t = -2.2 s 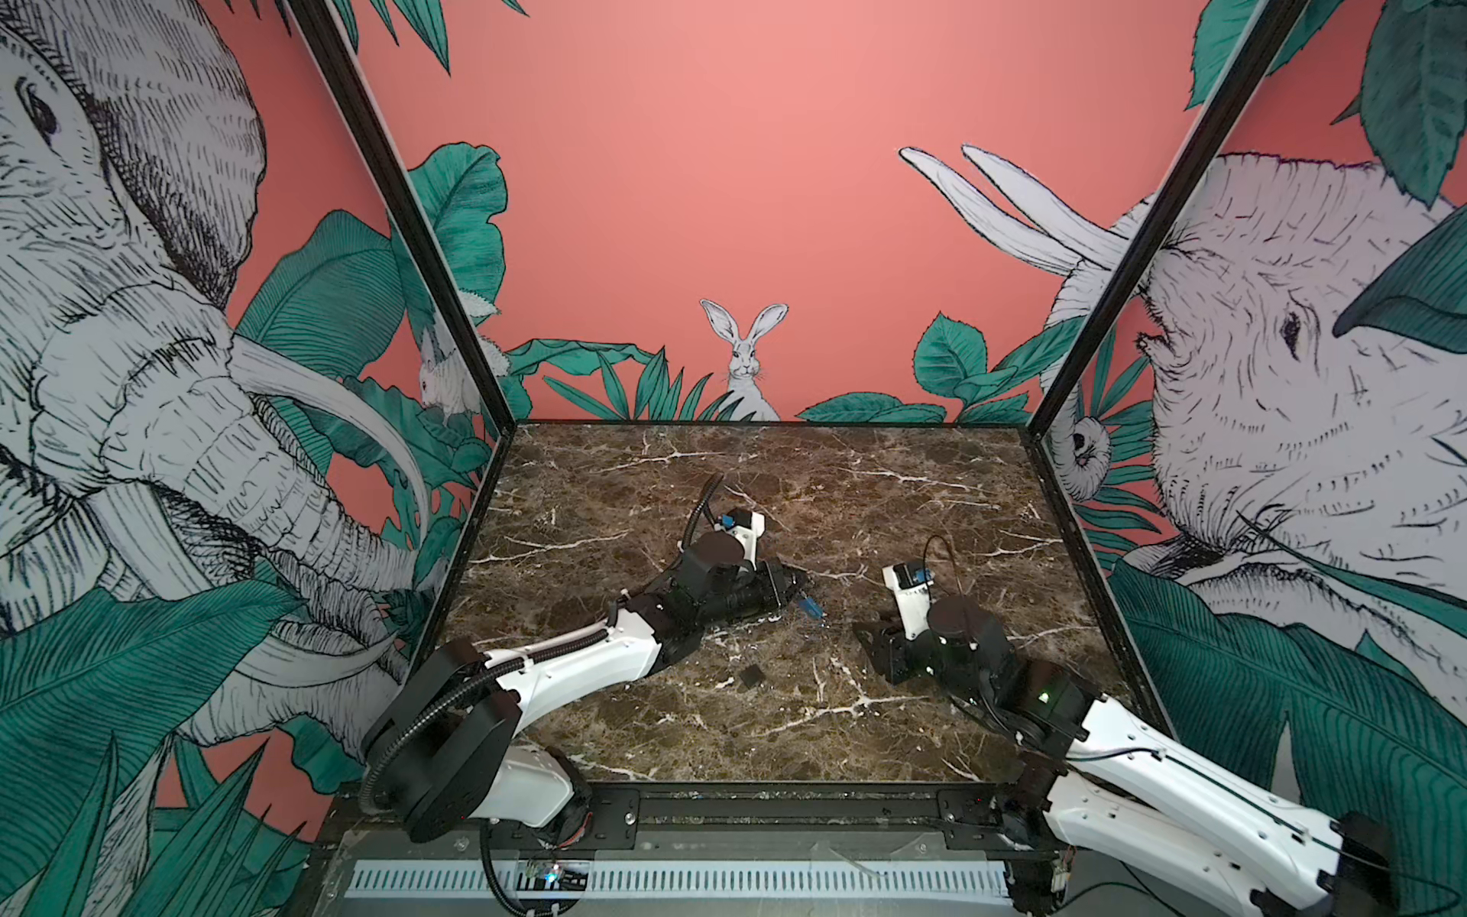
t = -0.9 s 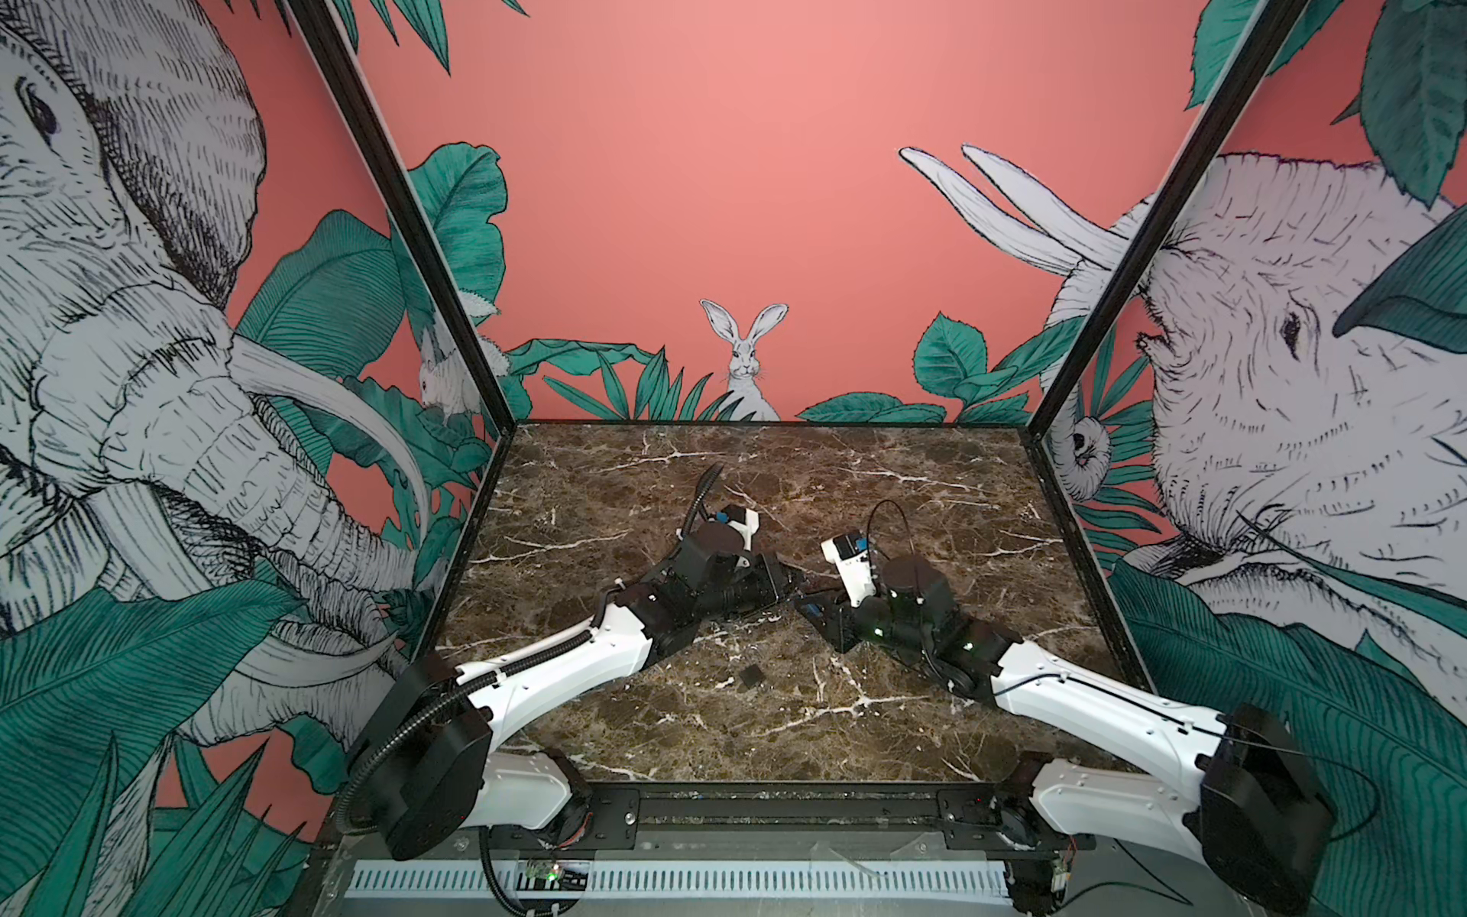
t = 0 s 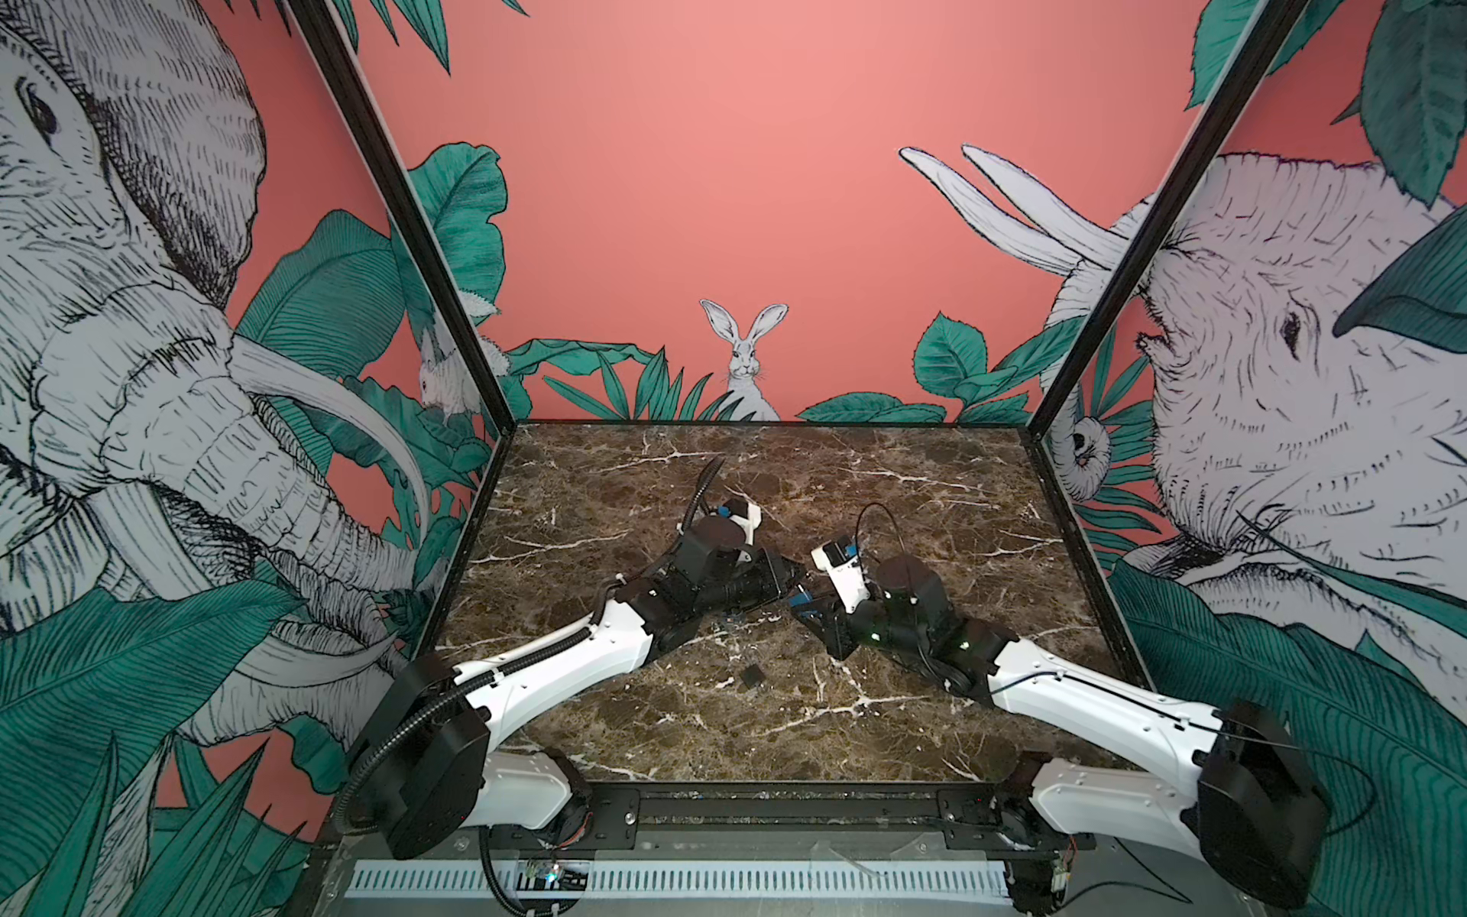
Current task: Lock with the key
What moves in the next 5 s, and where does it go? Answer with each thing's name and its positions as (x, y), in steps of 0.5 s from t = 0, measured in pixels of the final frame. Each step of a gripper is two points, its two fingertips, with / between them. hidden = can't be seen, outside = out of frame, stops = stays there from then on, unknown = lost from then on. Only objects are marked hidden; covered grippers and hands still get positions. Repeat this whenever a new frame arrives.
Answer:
blue padlock: (800, 598) (800, 596) (821, 612) (821, 624) (818, 621) (815, 619) (810, 617) (805, 614) stops
robot's left gripper: (802, 571)/(804, 570) (796, 565)/(800, 564) (764, 557)/(775, 556) (806, 577)/(812, 577) (811, 585)/(818, 586) (801, 592)/(809, 593) (780, 583)/(792, 585) (784, 590)/(795, 592) (789, 590)/(794, 591) stops
robot's right gripper: (795, 610)/(798, 607) (795, 607)/(799, 604) (816, 632)/(820, 629) (817, 641)/(821, 638) (816, 638)/(819, 635) (815, 637)/(818, 634) (811, 638)/(813, 635) (805, 633)/(807, 632) stops

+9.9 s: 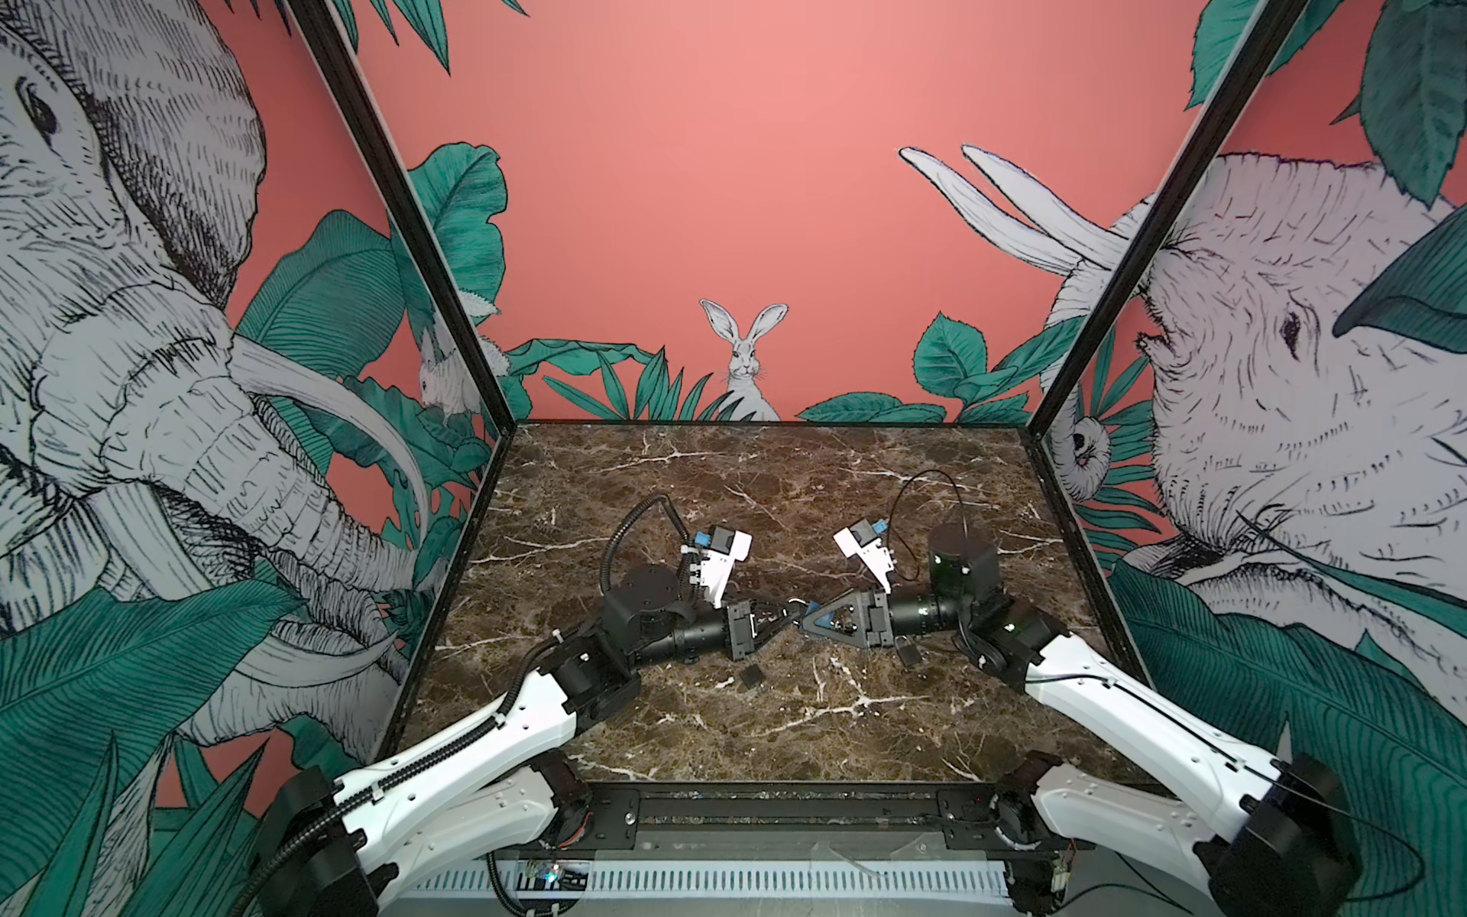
blue padlock: (807, 610) (798, 608) (790, 607) (787, 605) (784, 603) (783, 602) (784, 603) (781, 603) (776, 603) (764, 594) (774, 579)
robot's left gripper: (798, 611)/(800, 612) (782, 607)/(783, 608) (776, 600)/(778, 601) (776, 598)/(777, 598) (769, 594)/(771, 594) (769, 595)/(770, 595) (772, 597)/(773, 597) (769, 595)/(770, 595) (760, 591)/(761, 591) (750, 587)/(751, 587) (762, 572)/(764, 572)
robot's right gripper: (805, 624)/(806, 622) (811, 613)/(813, 610) (811, 623)/(813, 622) (811, 620)/(811, 620) (812, 618)/(812, 618) (814, 617)/(818, 615) (806, 611)/(809, 610) (802, 613)/(804, 612) (802, 614)/(802, 614) (815, 614)/(815, 614) (844, 608)/(844, 608)

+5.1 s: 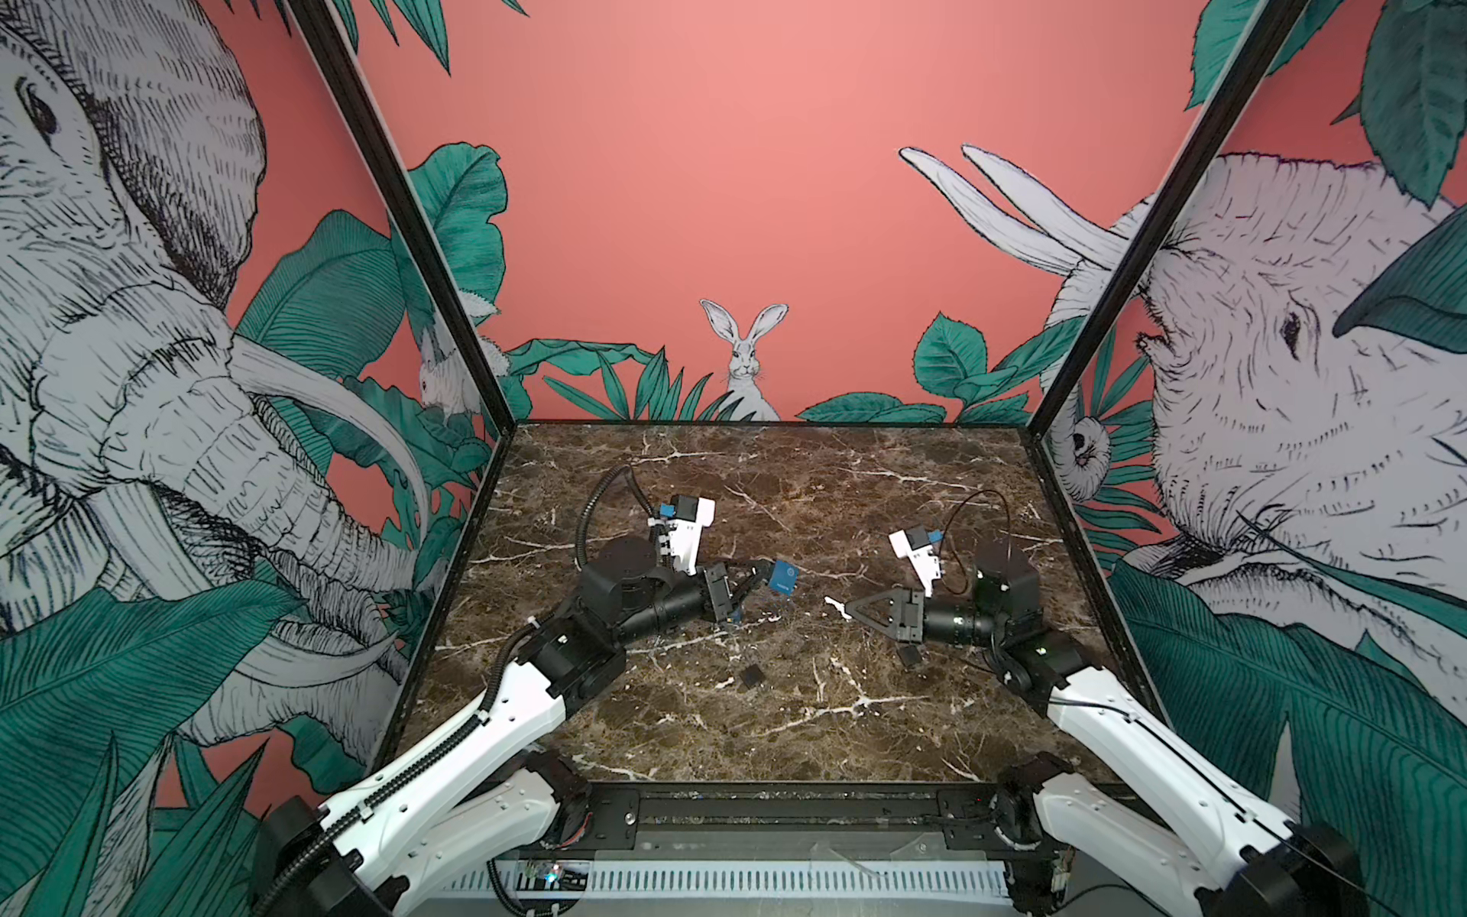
blue padlock: (777, 578) (805, 585) (837, 619) (854, 635) (853, 634) (850, 633) (850, 633) (850, 633) hidden hidden hidden
small silver key: (839, 608) (871, 596) hidden hidden hidden hidden hidden hidden hidden hidden hidden
robot's left gripper: (764, 568)/(766, 568) (792, 575)/(794, 575) (848, 616)/(850, 616) (850, 622)/(852, 622) (837, 617)/(850, 616) (814, 594)/(829, 593) (793, 578)/(808, 577) (784, 583)/(800, 581) (724, 578)/(740, 574) (662, 612)/(679, 605) (649, 619)/(666, 611)
robot's right gripper: (847, 609)/(847, 609) (876, 605)/(876, 605) (903, 612)/(903, 612) (906, 624)/(906, 624) (901, 622)/(901, 622) (883, 624)/(883, 624) (867, 620)/(867, 620) (861, 616)/(867, 618) (839, 627)/(848, 625) (774, 663)/(791, 651) (745, 685)/(763, 670)

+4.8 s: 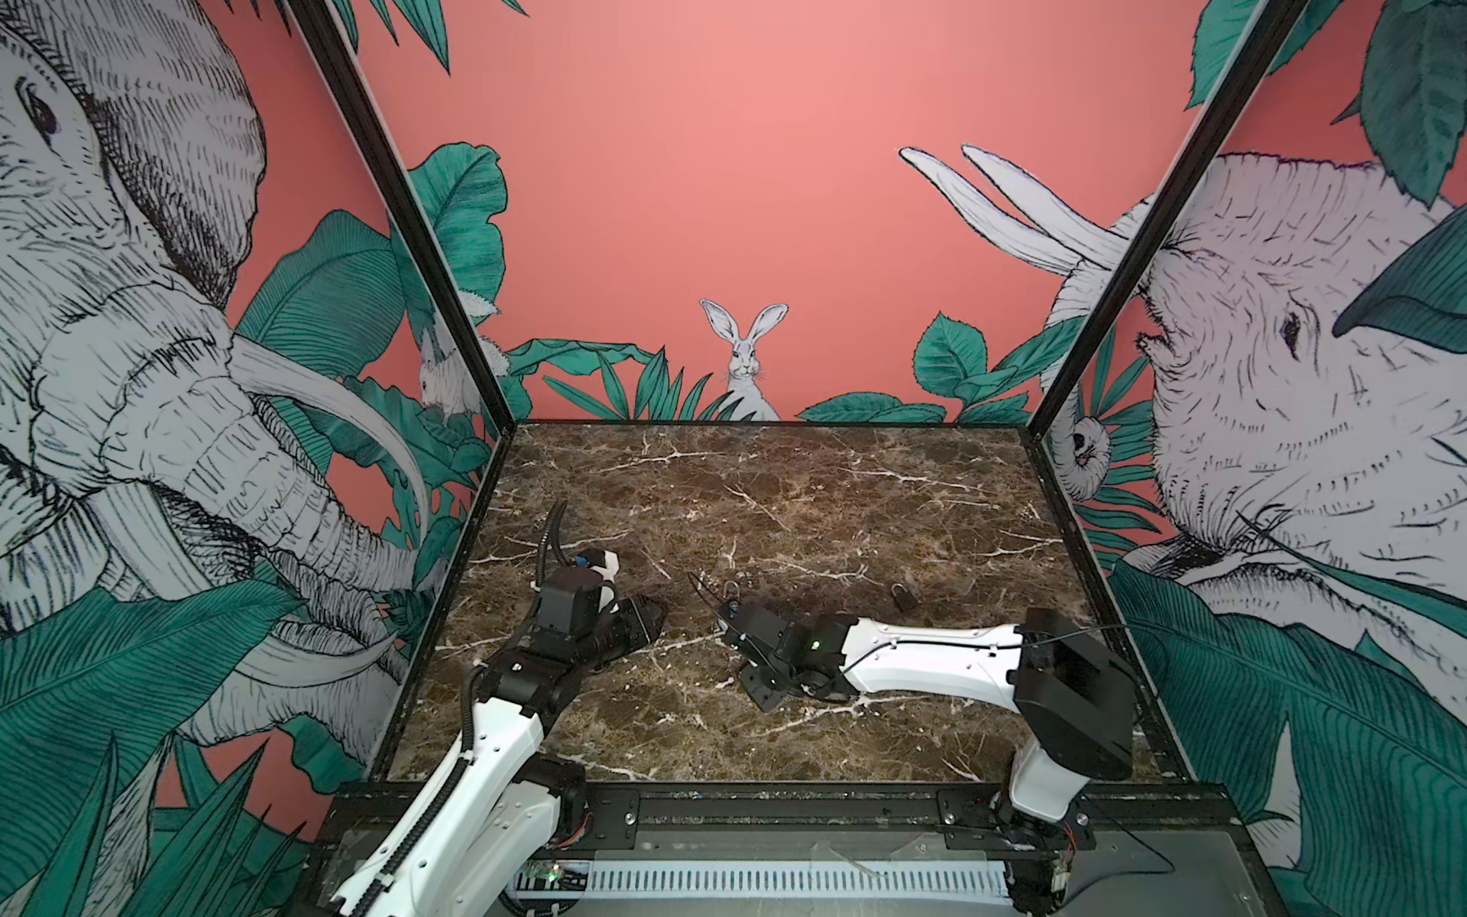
robot's left gripper: (651, 618)/(667, 609) (648, 621)/(665, 613) (649, 623)/(665, 614) (649, 623)/(665, 614) (666, 626)/(678, 620) (723, 624)/(736, 620) (747, 616)/(758, 613) (757, 618)/(766, 615) (762, 618)/(770, 615) stops
robot's right gripper: (746, 681)/(765, 665) (740, 683)/(756, 669) (741, 684)/(756, 671) (743, 682)/(755, 671) (747, 674)/(759, 664) (751, 656)/(763, 646) stops

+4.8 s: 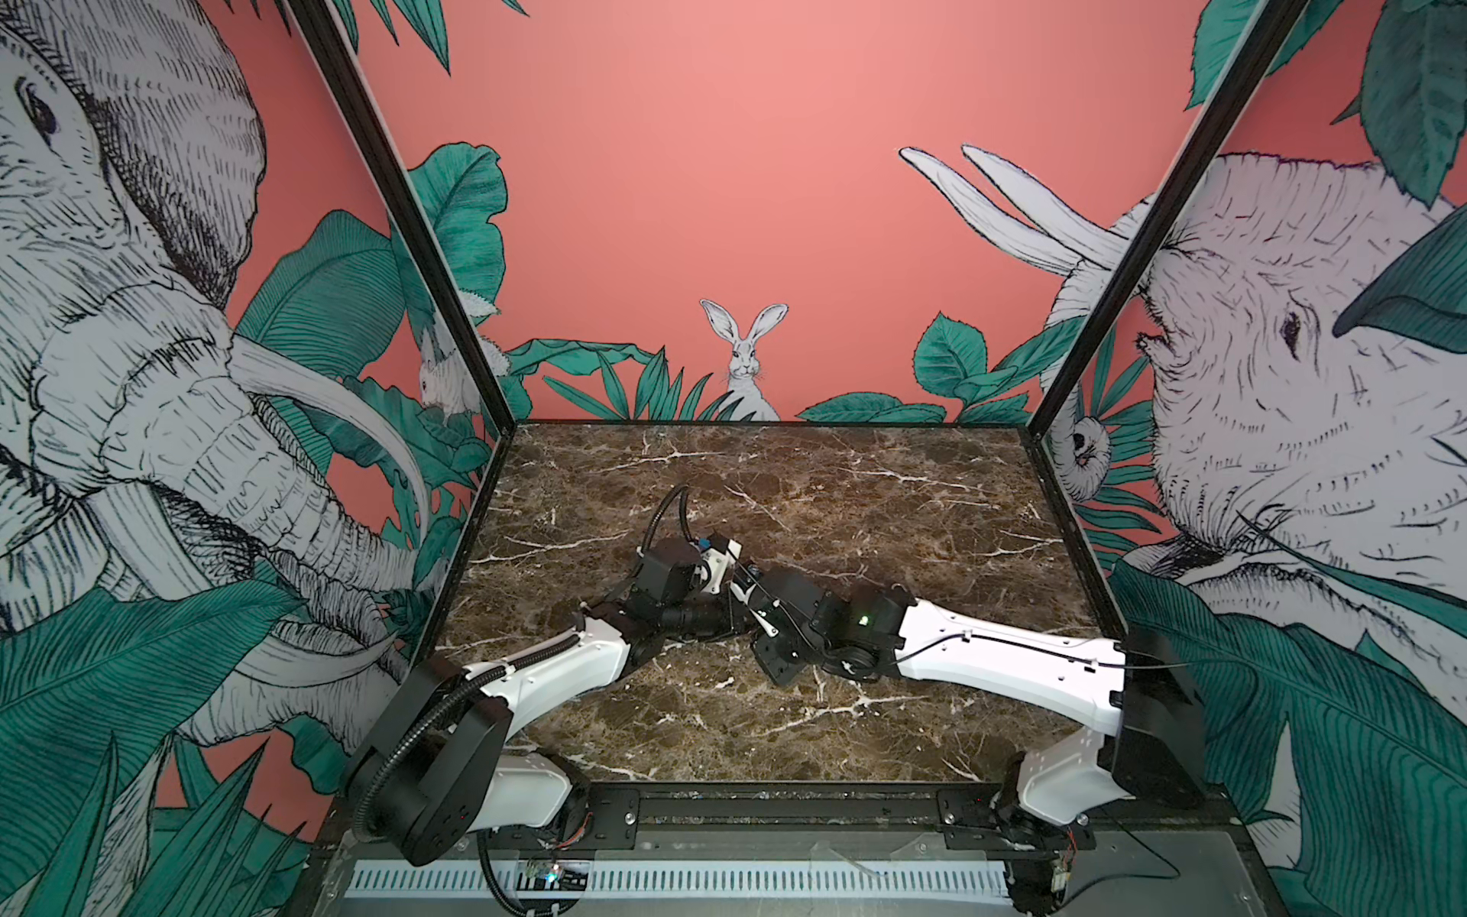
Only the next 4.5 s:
black padlock: hidden hidden (766, 626) (787, 590) (798, 584) (800, 585) (800, 583) (800, 584) (805, 603) (807, 611)
robot's left gripper: (770, 617)/(775, 615) (775, 613)/(776, 613) (768, 604)/(769, 604) (785, 557)/(786, 556) (799, 557)/(800, 556) (802, 556)/(803, 555) (803, 559)/(804, 558) (800, 559)/(802, 558) (779, 547)/(783, 546) (797, 576)/(799, 577)
robot's right gripper: (755, 647)/(767, 637) (757, 646)/(769, 636) (774, 633)/(798, 619) (807, 612)/(826, 601) (794, 598)/(809, 587) (794, 594)/(803, 587) (793, 588)/(796, 585) (792, 590)/(795, 588) (800, 618)/(803, 615) (801, 624)/(803, 621)

